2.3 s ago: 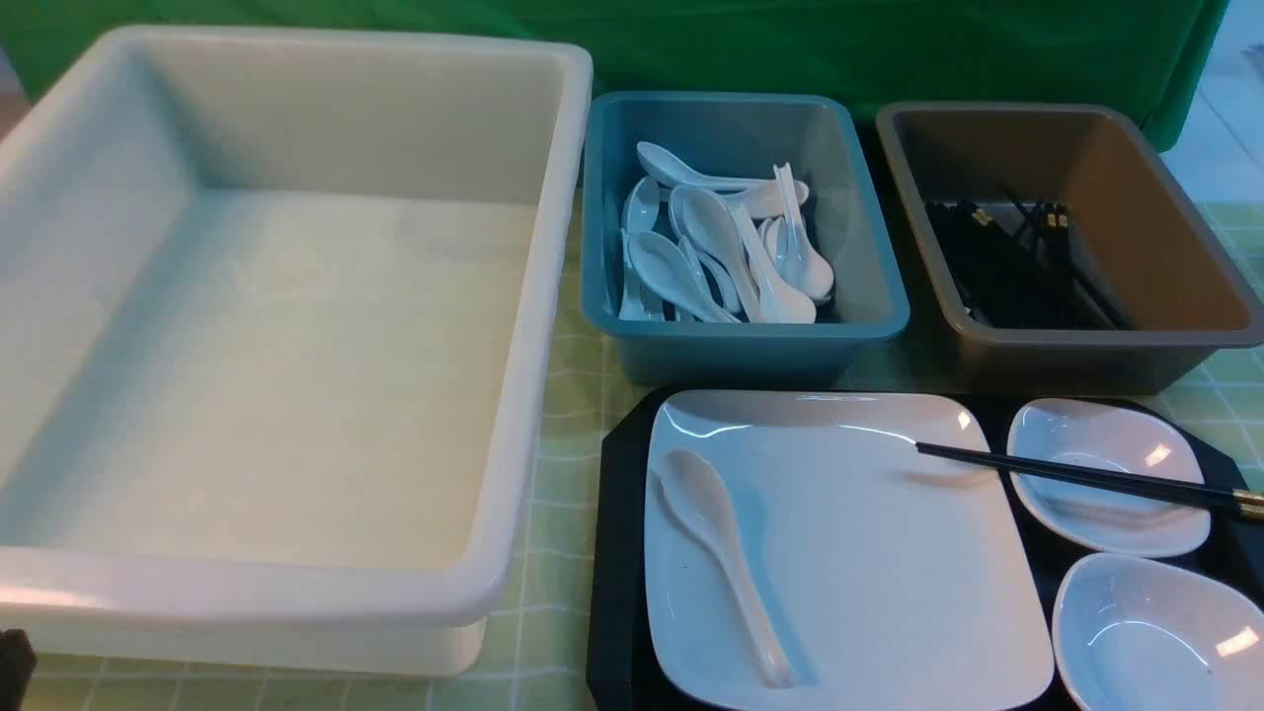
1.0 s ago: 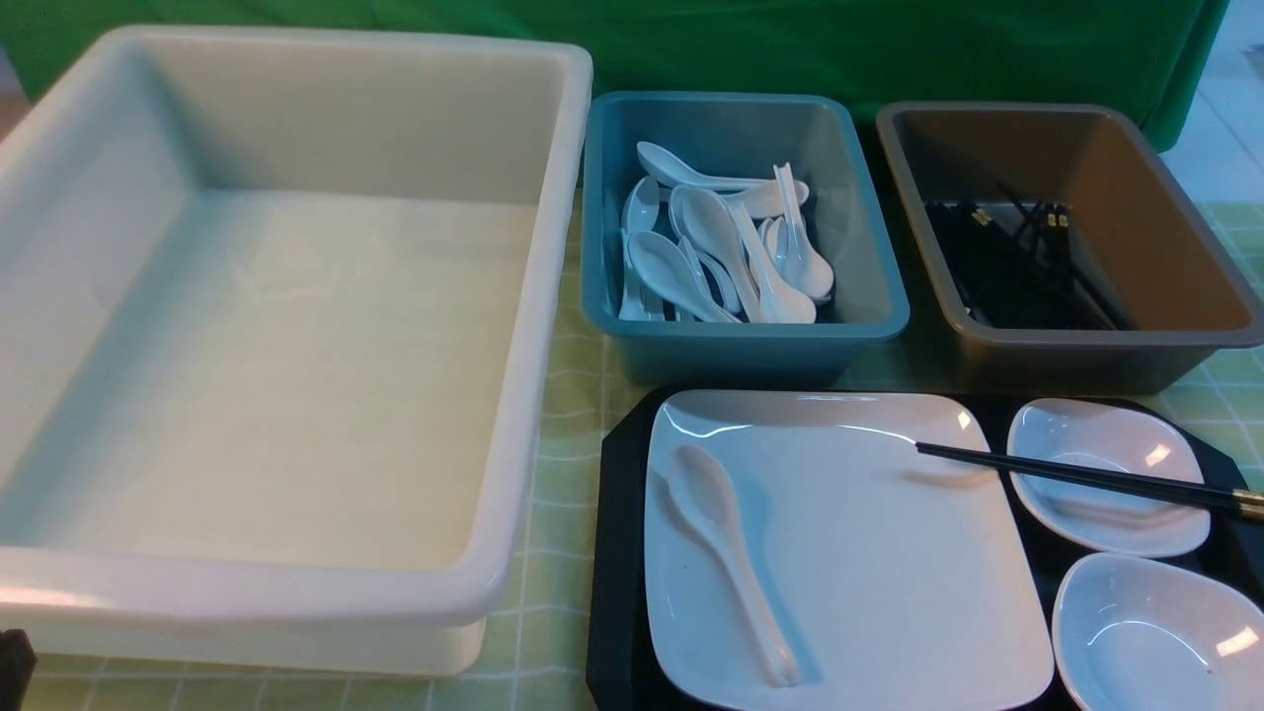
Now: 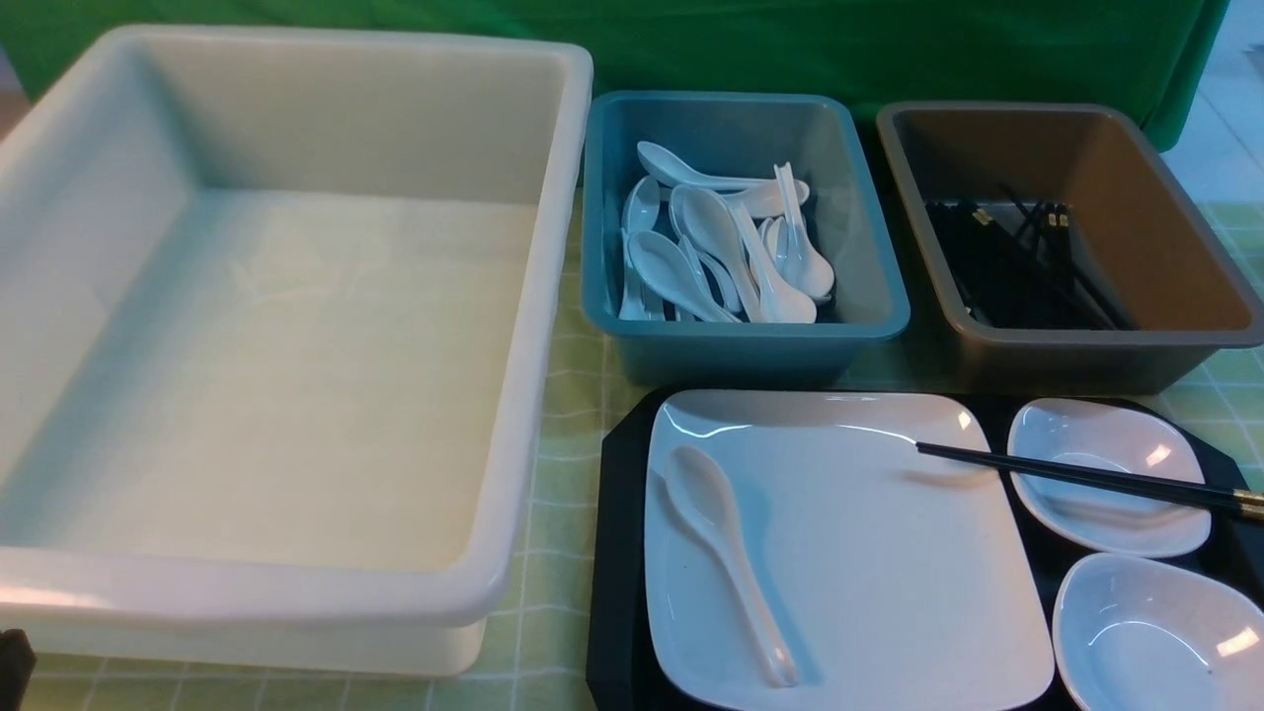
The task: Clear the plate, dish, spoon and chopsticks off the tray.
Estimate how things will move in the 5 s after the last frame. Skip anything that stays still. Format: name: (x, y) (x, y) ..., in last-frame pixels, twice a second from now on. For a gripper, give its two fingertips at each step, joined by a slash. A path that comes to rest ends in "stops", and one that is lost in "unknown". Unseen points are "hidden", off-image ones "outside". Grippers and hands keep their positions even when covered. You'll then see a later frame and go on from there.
black chopsticks: (1098, 478) (1098, 478) (1098, 478) (1107, 478) (1117, 478) (1122, 447) (1106, 295) (1090, 142) (1059, 239) (1055, 260) (1057, 261)
robot's right gripper: outside outside (1128, 554)/(1177, 511) (1132, 548)/(1173, 498) (1118, 542)/(1149, 490) (1125, 526)/(1130, 516) (1109, 516)/(1114, 504) (1038, 181)/(1049, 173) (1021, 167)/(1049, 167) (1129, 199)/(1140, 197) outside

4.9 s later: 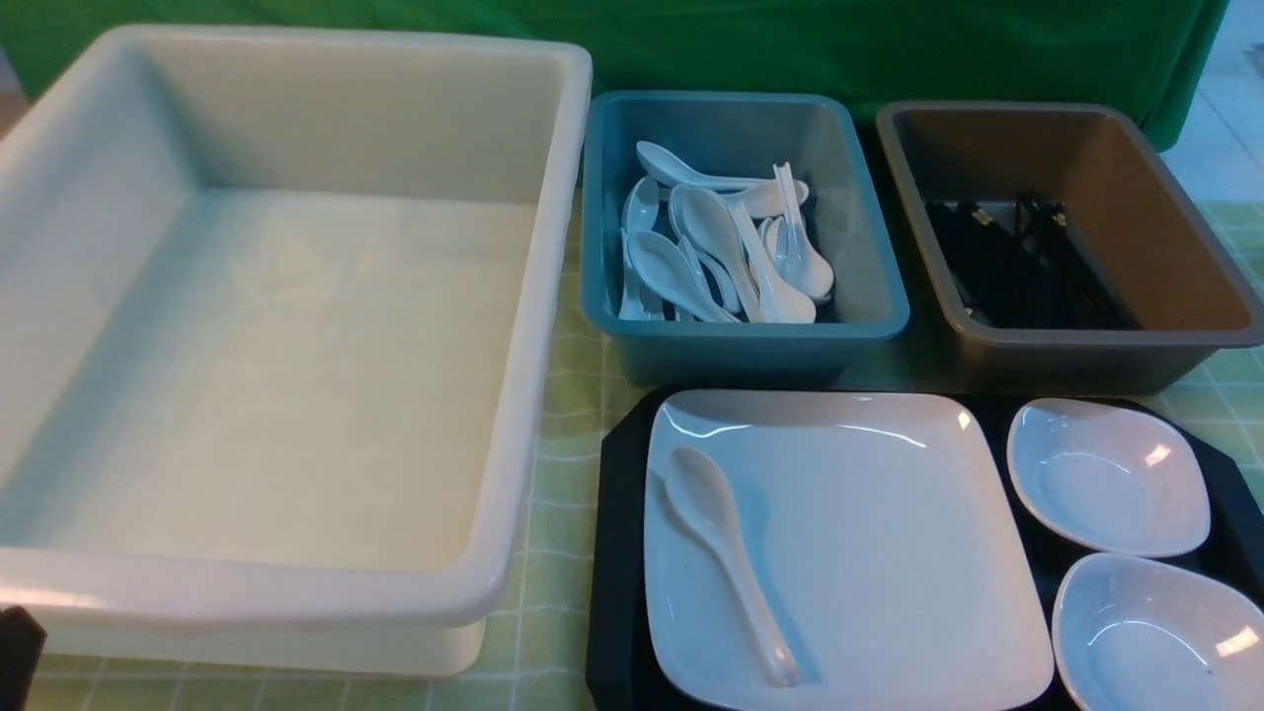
white soup spoon: (725, 553) (725, 553) (725, 553) (725, 553) (732, 552) (745, 551) (751, 543) (751, 543) (746, 545) (735, 551) (741, 414)
robot's left gripper: outside outside (136, 275)/(139, 273) (651, 556)/(655, 556) (738, 568)/(790, 565) (737, 587)/(783, 582) (778, 539)/(825, 532) (797, 507)/(820, 546) (818, 526)/(808, 570) (829, 552)/(824, 587) (880, 322)/(889, 333)

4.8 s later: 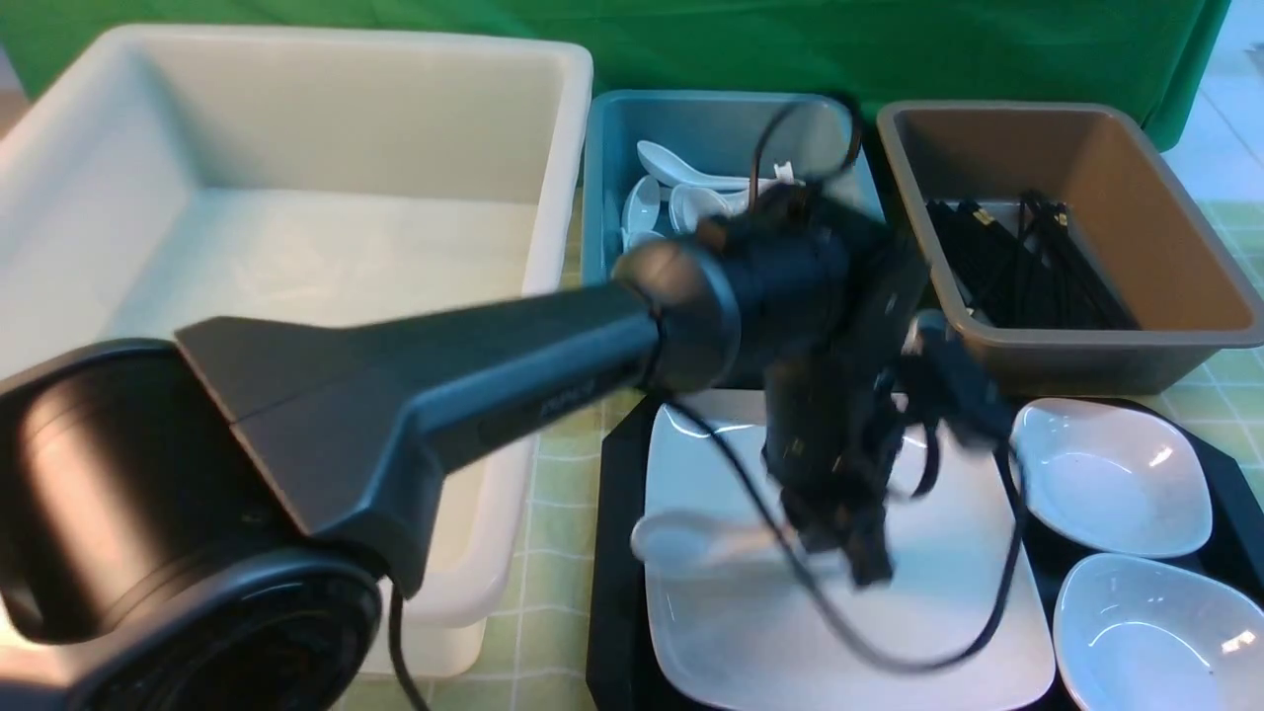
white soup spoon: (735, 539) (750, 225) (755, 153) (752, 290) stops
small white dish: (1163, 642) (1163, 642) (1163, 642) (1163, 642) (1163, 642) (1163, 642) (1163, 642) (1163, 642) (1160, 644) (1153, 649) (1141, 660)
robot's left gripper: (829, 520)/(834, 532) outside (771, 12)/(801, 11) outside outside (472, 393)/(474, 394) (465, 411)/(466, 412) (471, 394)/(472, 395) (475, 383)/(477, 384) stops

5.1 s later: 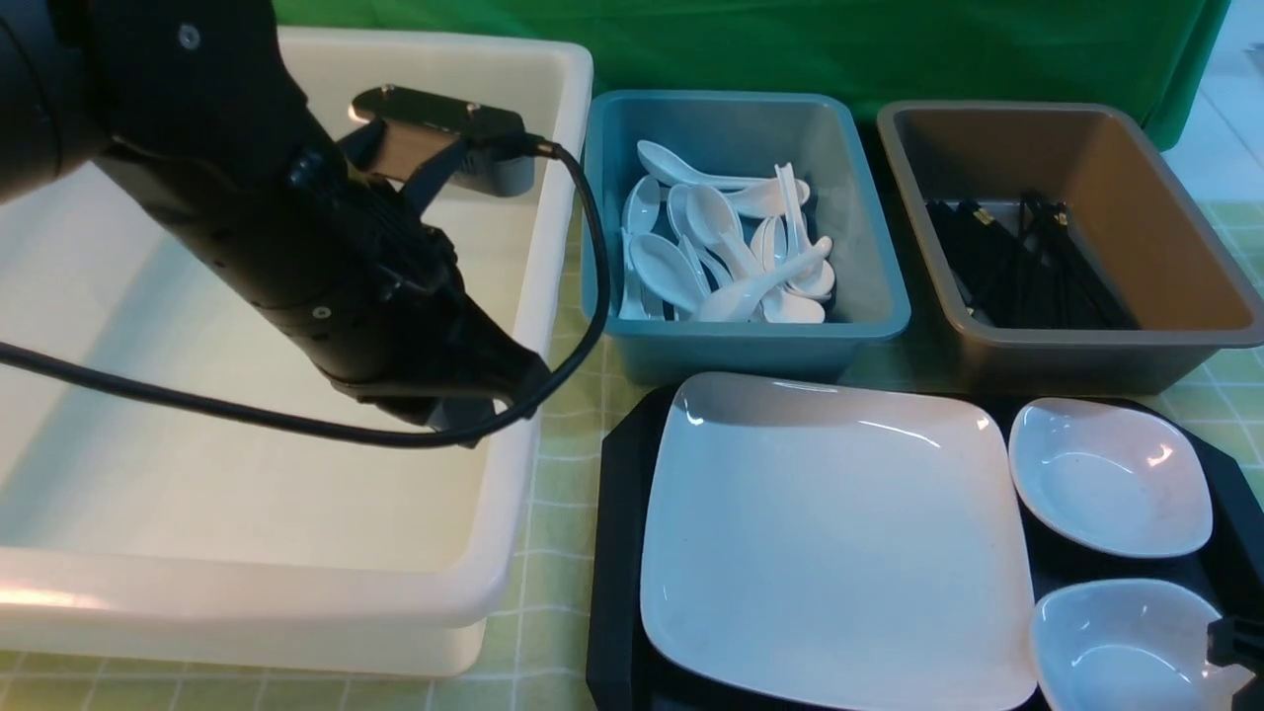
small white dish: (1140, 662) (1094, 500) (1029, 280) (647, 164) (375, 289) (367, 375) (392, 418) (409, 446) stops
robot's left gripper: (473, 388)/(475, 389) (436, 364)/(438, 365) (309, 295)/(311, 296) (54, 241)/(56, 241) (29, 243)/(30, 242) (13, 215)/(16, 214) (7, 205)/(10, 204) stops
robot's right gripper: outside outside outside (760, 119)/(764, 120) (407, 221)/(411, 220) (409, 360)/(413, 359) (402, 393)/(407, 389) (397, 386)/(429, 363) outside (1113, 312)/(1115, 311) (1208, 542)/(1248, 552)

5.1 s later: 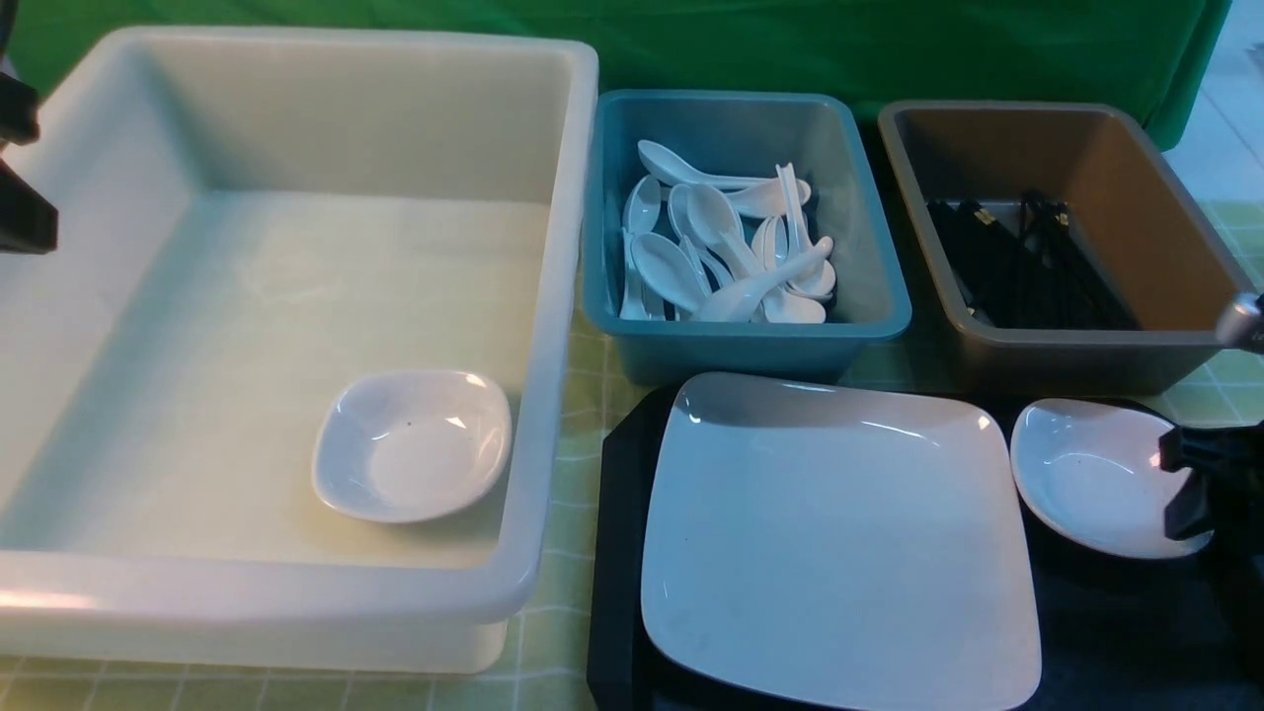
small white dish: (1110, 476) (1105, 478) (1131, 451) (922, 399) (538, 342) (399, 362) (423, 433) (399, 448) stops
robot's left gripper: (6, 201)/(9, 200) (6, 201)/(9, 200) (6, 201)/(9, 200) (6, 200)/(10, 200) (6, 200)/(10, 200) (6, 200)/(10, 200) (7, 180)/(11, 179) (7, 170)/(10, 169) (16, 165)/(19, 164) (74, 145)/(77, 144) (266, 203)/(268, 202)
robot's right gripper: (1168, 543)/(1222, 560) (1134, 545)/(1188, 568) (1173, 524)/(1190, 529) (1124, 154)/(1129, 154) (440, 241)/(443, 237) (424, 355)/(426, 352) (415, 365)/(433, 341) (463, 176)/(473, 165) outside outside outside

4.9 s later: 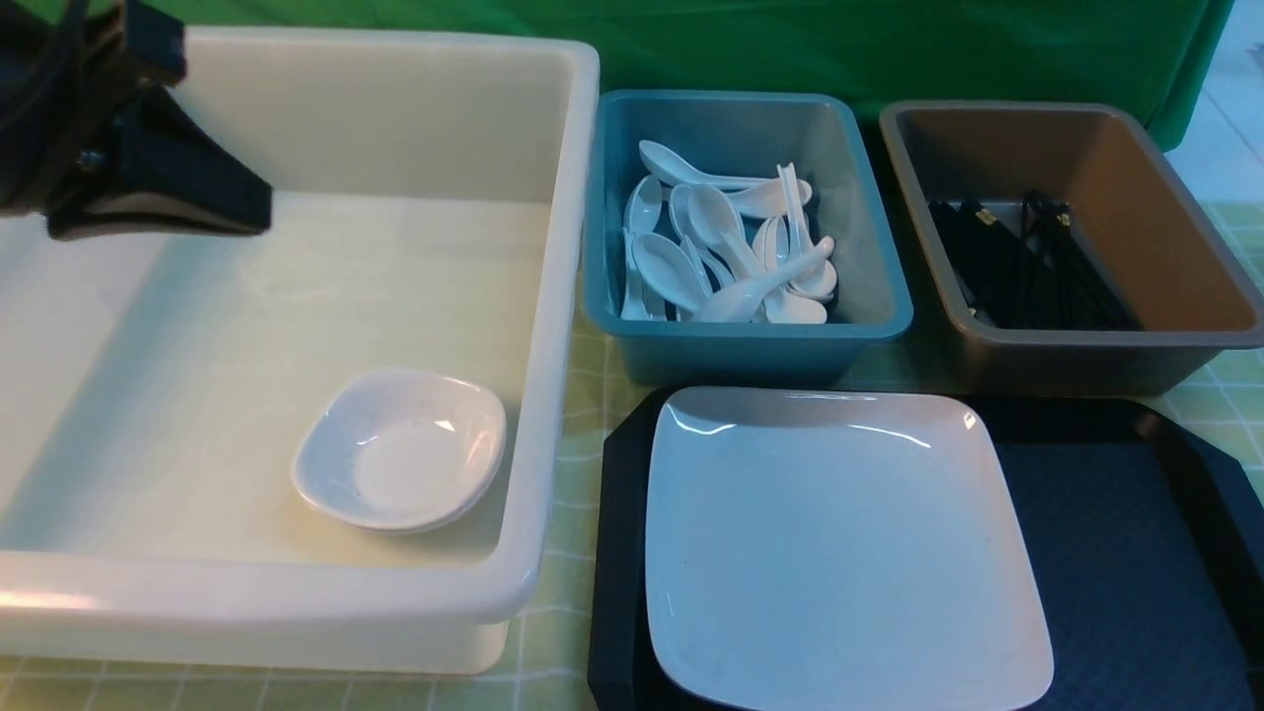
white square plate: (839, 549) (839, 549) (839, 549) (839, 549) (889, 554) (938, 559) (940, 511) (752, 249) (521, 57) (189, 160) (154, 286)
robot's left gripper: (226, 186)/(228, 184) (279, 237)/(283, 236) (268, 244)/(275, 242) (262, 240)/(272, 237) (254, 228)/(265, 226) (224, 254)/(238, 252) (224, 236)/(240, 233) (152, 227)/(172, 225) outside outside outside
robot's right gripper: outside (1220, 698)/(1220, 698) (1086, 687)/(1097, 690) (1018, 628)/(1059, 643) (971, 643)/(997, 648) (1026, 650)/(1032, 649) (1188, 480)/(1192, 479) (1261, 81)/outside outside (325, 25)/(329, 25) (251, 187)/(254, 185)

